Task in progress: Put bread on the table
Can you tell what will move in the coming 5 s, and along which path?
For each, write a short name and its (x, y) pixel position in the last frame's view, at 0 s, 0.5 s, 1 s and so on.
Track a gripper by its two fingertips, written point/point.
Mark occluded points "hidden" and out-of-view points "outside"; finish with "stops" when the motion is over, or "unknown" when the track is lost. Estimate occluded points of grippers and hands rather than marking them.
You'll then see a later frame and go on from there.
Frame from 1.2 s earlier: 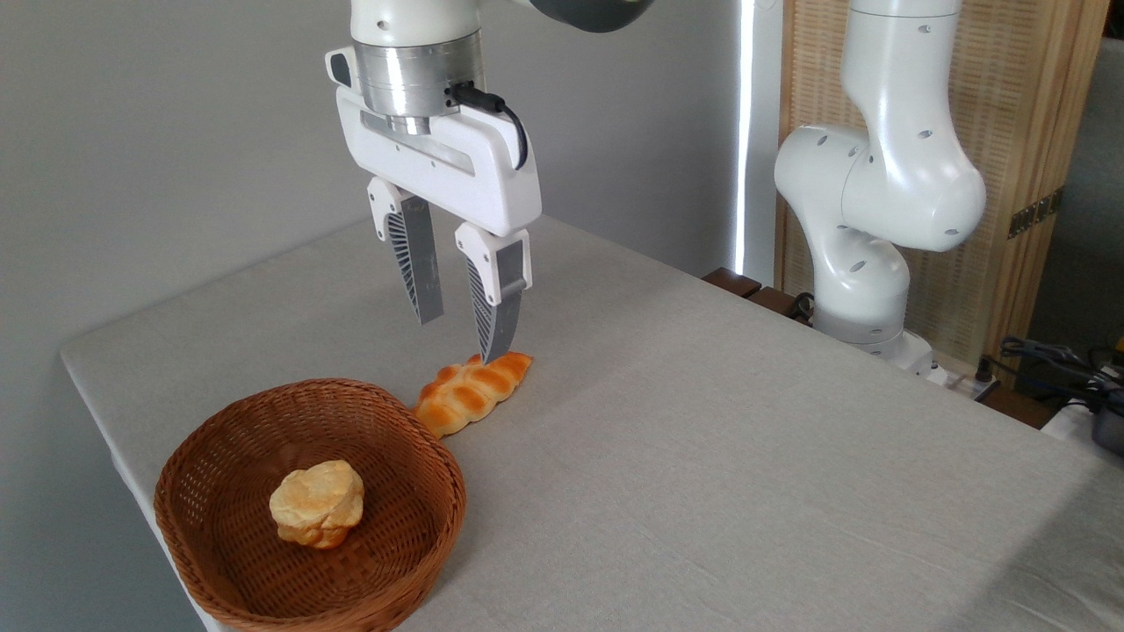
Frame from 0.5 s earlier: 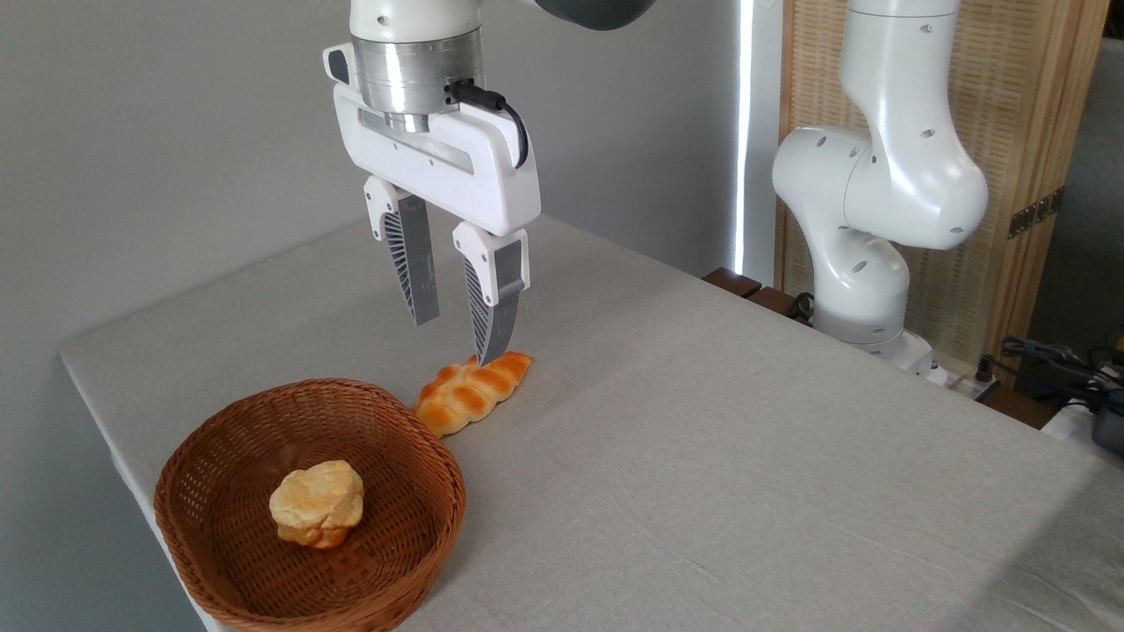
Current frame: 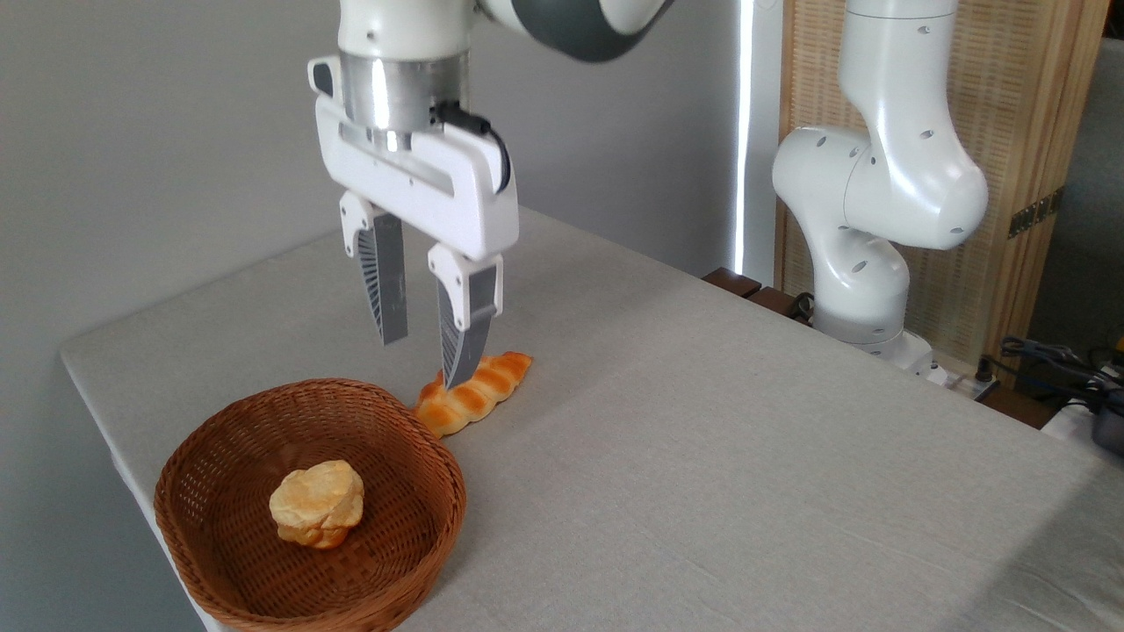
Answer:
round bread bun: (318, 504) (318, 504) (318, 504) (316, 503) (316, 503) (317, 506) (314, 507) (344, 445) (457, 398) (501, 395) (524, 404)
robot gripper: (393, 341)/(450, 388) (348, 399)/(395, 453) (318, 439)/(360, 495) (300, 464)/(337, 520) (304, 467)/(333, 523) (310, 473)/(330, 522) (311, 479)/(327, 516) (336, 417)/(359, 451) (438, 371)/(474, 404) (480, 372)/(519, 405) (488, 378)/(532, 412)

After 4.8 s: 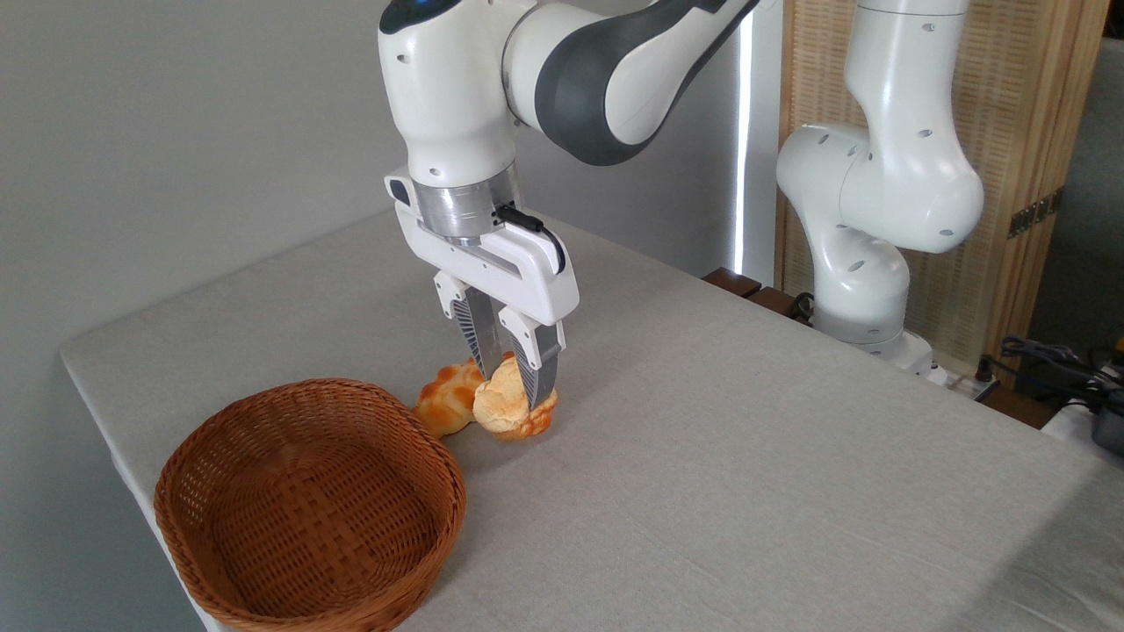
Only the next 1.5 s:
round bread bun: (515, 399) (537, 413) (525, 427) (525, 427)
robot gripper: (494, 379)/(532, 411) (479, 376)/(532, 414) (421, 342)/(476, 384) (407, 298)/(464, 339)

